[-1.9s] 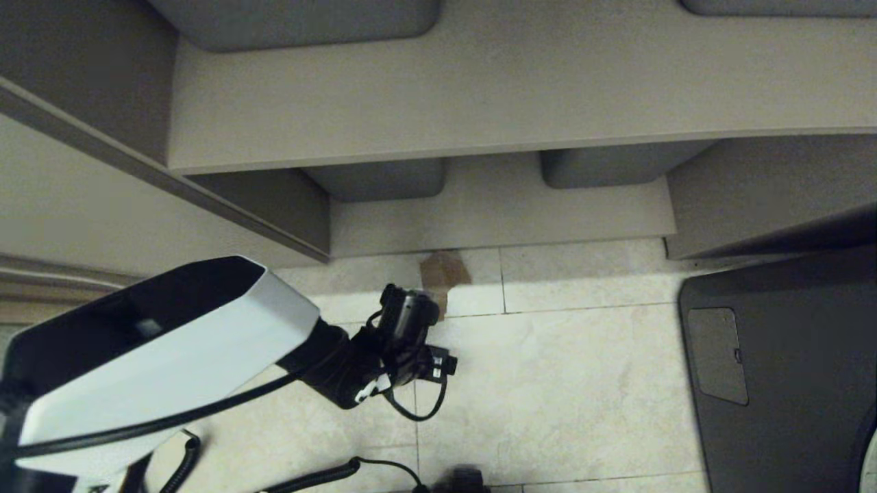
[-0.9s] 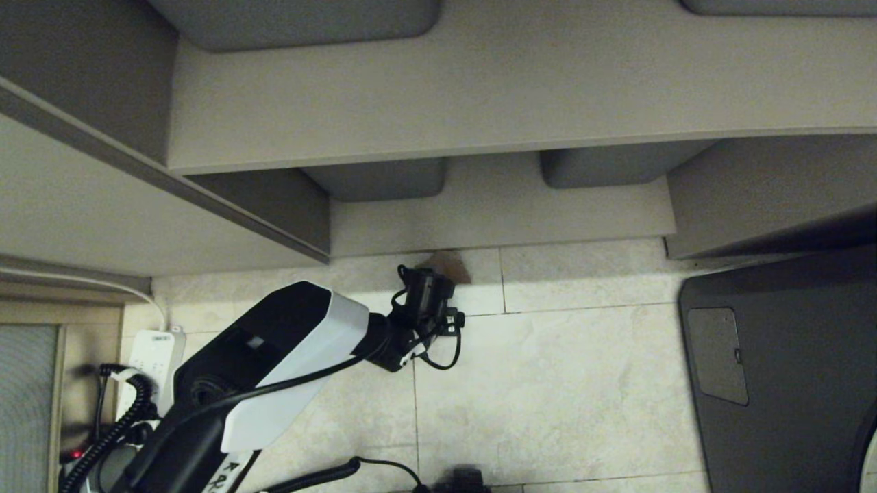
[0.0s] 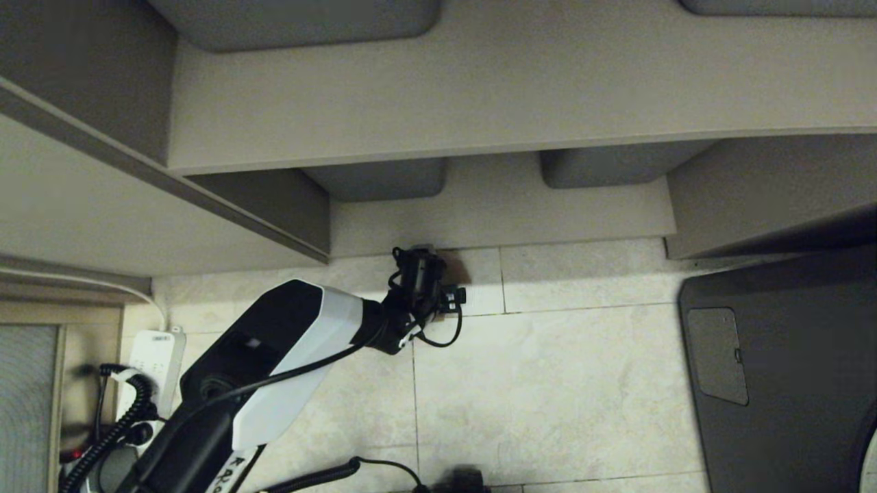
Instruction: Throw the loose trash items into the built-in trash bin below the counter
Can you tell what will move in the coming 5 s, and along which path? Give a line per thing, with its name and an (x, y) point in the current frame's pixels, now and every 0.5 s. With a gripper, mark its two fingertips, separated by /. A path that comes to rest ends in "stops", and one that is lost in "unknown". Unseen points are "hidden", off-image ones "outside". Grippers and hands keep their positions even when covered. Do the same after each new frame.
brown paper scrap: (443, 279) (443, 279) (443, 279) (443, 279) (443, 280) (439, 282) (421, 283) (396, 288) (341, 310) (282, 335) (179, 380)
robot's left gripper: (428, 288)/(474, 288) (431, 287)/(478, 287) (423, 312)/(470, 317) (420, 313)/(467, 317) (430, 313)/(456, 316) (433, 318)/(448, 320) (417, 313)/(432, 314) (393, 320)/(411, 321) (334, 368)/(355, 370) (256, 384)/(279, 390) (84, 438)/(112, 451)

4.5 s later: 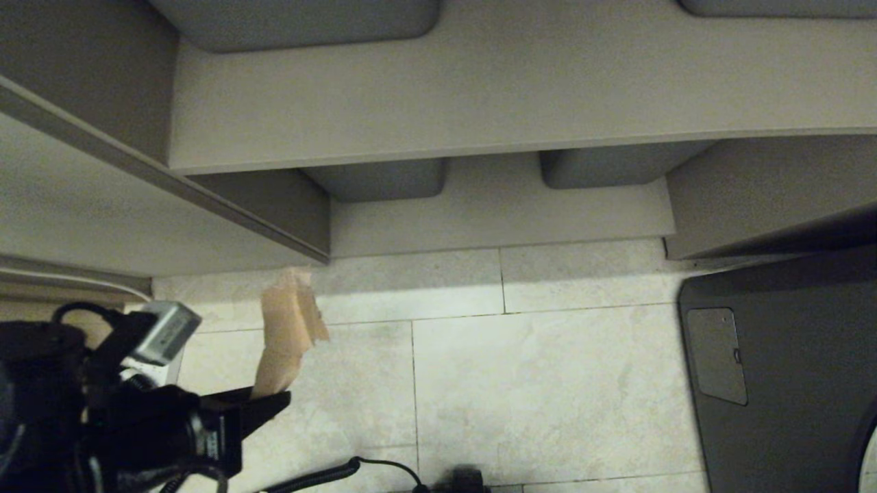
brown paper scrap: (289, 331) (186, 377) (84, 423) (1, 460) hidden hidden hidden hidden hidden hidden hidden
robot's left gripper: (264, 383)/(287, 389) (95, 431)/(123, 443) outside/(3, 465) outside/(1, 472) outside outside outside outside outside stops

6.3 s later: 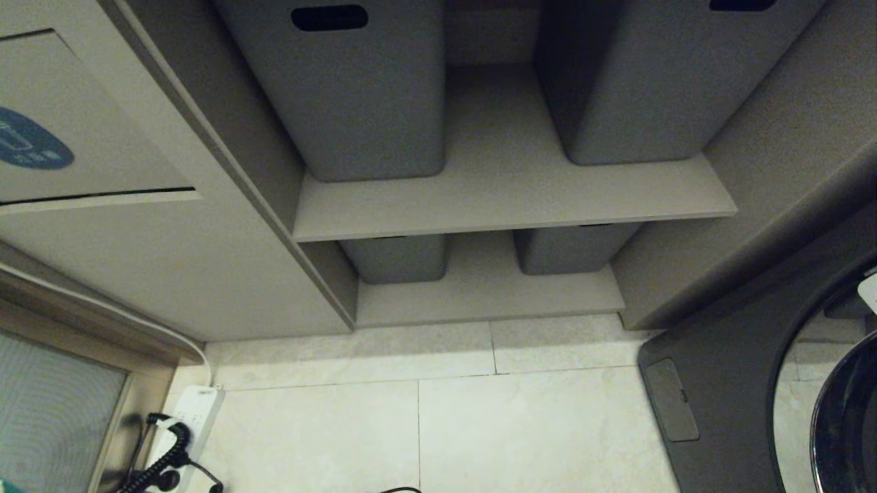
bin flap with blue label: (27, 126) (81, 153) (126, 179) (164, 203) (185, 220) (189, 223) (170, 240) (125, 277) (87, 311) (78, 319) (78, 319)

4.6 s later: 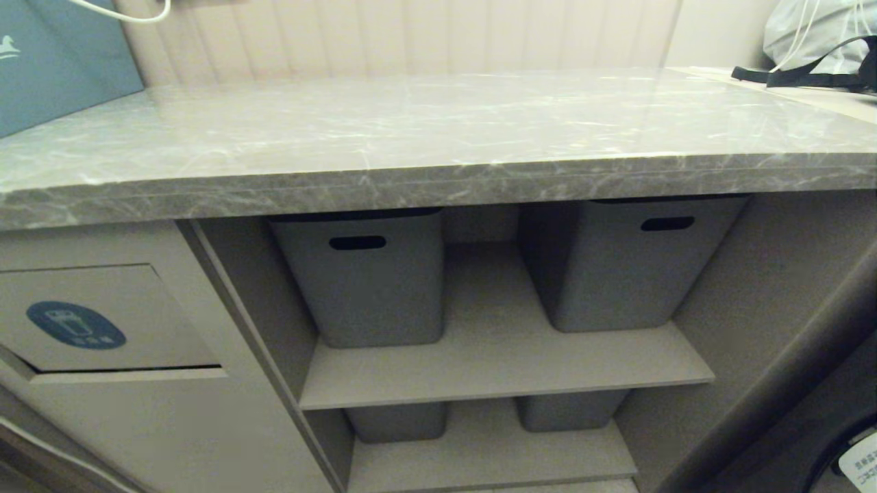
brown paper scrap: hidden hidden (11, 459) (45, 385) (81, 347) (112, 338) (130, 336) (140, 333) (152, 329) (165, 332) (170, 335)
bin flap with blue label: (78, 319) (78, 319) (78, 319) (78, 319) (81, 313) (84, 303) (87, 300) (88, 298) (91, 294) (93, 289) (95, 286)
robot's left gripper: outside outside outside/(9, 475) (81, 406)/(79, 378) (137, 368)/(135, 344) (153, 341)/(150, 318) (161, 338)/(158, 316) (173, 338)/(168, 317) (185, 330)/(179, 303) (197, 338)/(186, 288) (196, 336)/(182, 278)

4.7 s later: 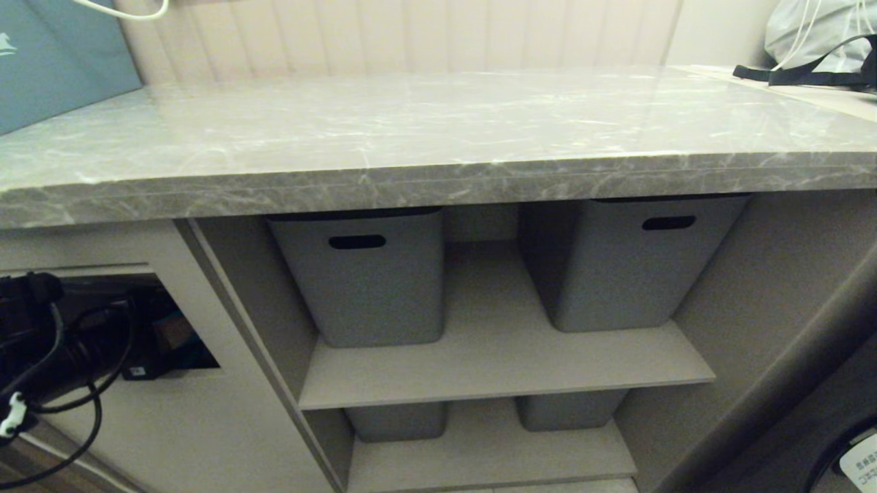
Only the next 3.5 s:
bin flap with blue label: (95, 286) (92, 291) (80, 316) stops
robot's left gripper: (198, 337)/(185, 283) (186, 345)/(171, 283) (165, 387)/(147, 317) (126, 413)/(112, 339) (116, 400)/(118, 394) (79, 491)/(83, 491) outside outside

